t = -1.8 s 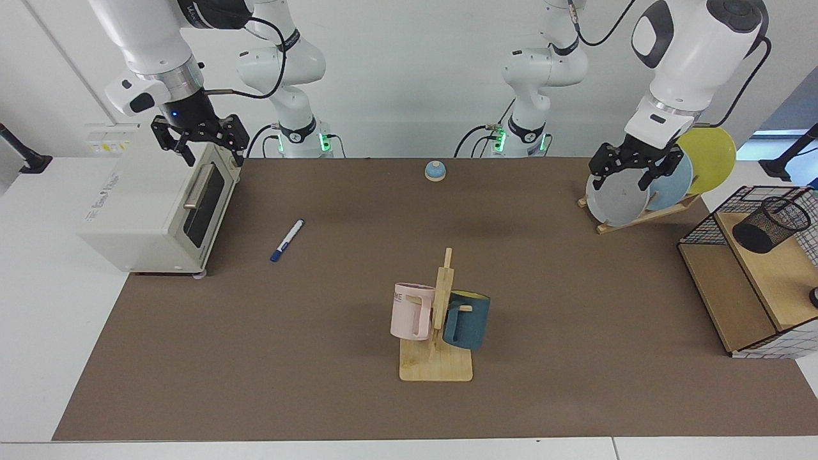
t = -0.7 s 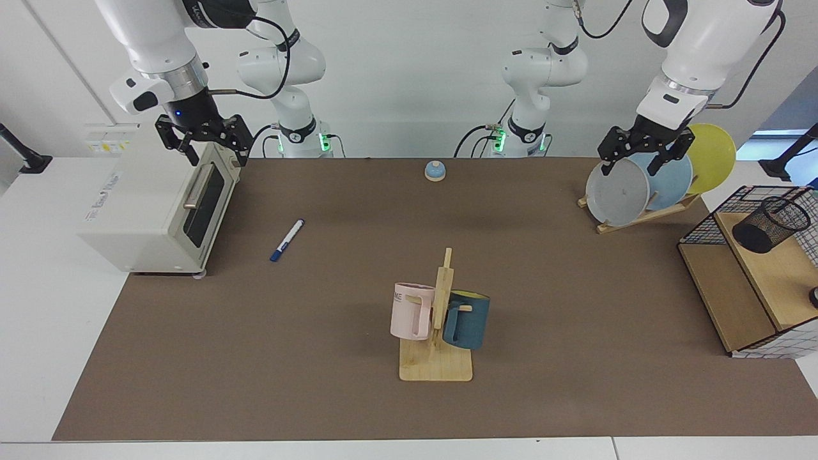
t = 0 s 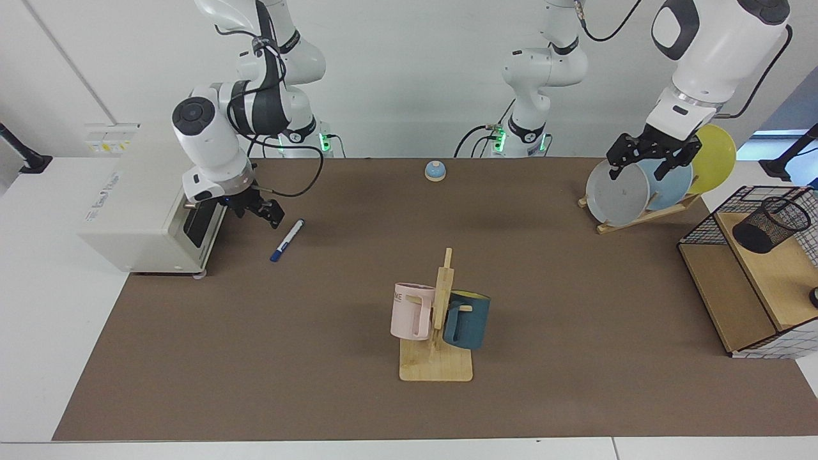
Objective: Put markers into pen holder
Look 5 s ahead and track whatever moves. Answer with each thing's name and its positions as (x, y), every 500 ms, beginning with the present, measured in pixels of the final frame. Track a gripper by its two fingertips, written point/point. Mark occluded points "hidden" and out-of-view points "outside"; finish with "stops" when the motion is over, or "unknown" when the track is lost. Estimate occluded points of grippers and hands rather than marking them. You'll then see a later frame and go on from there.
white marker with blue cap: (288, 240) (288, 240) (288, 240) (288, 240) (293, 237) (323, 220) (389, 201) (441, 192) (479, 184) (493, 177) (500, 174)
robot's left gripper: (614, 178)/(656, 178) (608, 181)/(651, 186) (607, 181)/(650, 187) (607, 180)/(650, 188) (619, 180)/(662, 196) (623, 177)/(659, 203) (612, 175)/(640, 204) (574, 171)/(595, 202) (540, 167)/(553, 199) (528, 166)/(539, 197) (524, 171)/(532, 194)
robot's right gripper: (244, 217)/(276, 227) (256, 238)/(283, 252) (264, 245)/(290, 260) (272, 251)/(286, 259) (279, 252)/(283, 254) (309, 236)/(313, 239) (374, 214)/(378, 218) (428, 204)/(430, 209) (461, 193)/(463, 198) (476, 187)/(477, 192) (479, 184)/(480, 190)

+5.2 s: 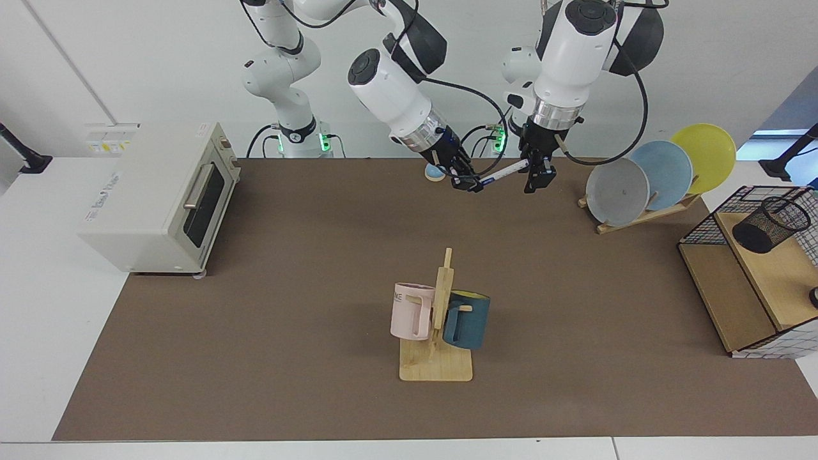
white marker with blue cap: (501, 174) (501, 175) (501, 175) (504, 179) (540, 186) (615, 194) (727, 183) (785, 179) (812, 190) (801, 203) (789, 214)
robot's left gripper: (522, 173)/(528, 192) (521, 175)/(526, 188) (522, 179)/(523, 182) (526, 180)/(527, 183) (557, 184)/(558, 187) (638, 187)/(641, 190) (756, 173)/(759, 175) outside outside outside outside
robot's right gripper: (479, 184)/(480, 190) (479, 185)/(480, 190) (479, 186)/(480, 192) (479, 175)/(483, 195) (460, 180)/(468, 206) (382, 199)/(406, 220) (285, 180)/(319, 191) (218, 155)/(259, 155) (200, 149)/(246, 148) stops

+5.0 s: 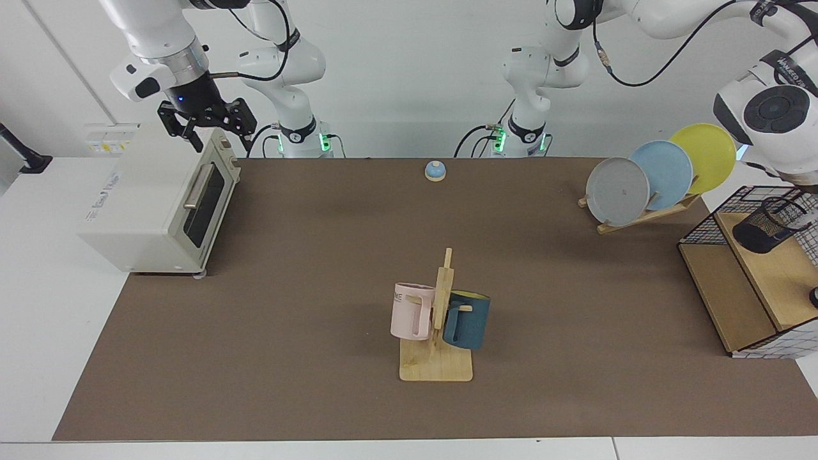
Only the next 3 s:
robot's left gripper: outside (789, 191)/(816, 227) (724, 212)/(752, 246) (696, 230)/(725, 263) (677, 231)/(708, 264) (633, 210)/(676, 228) (608, 203)/(649, 208)

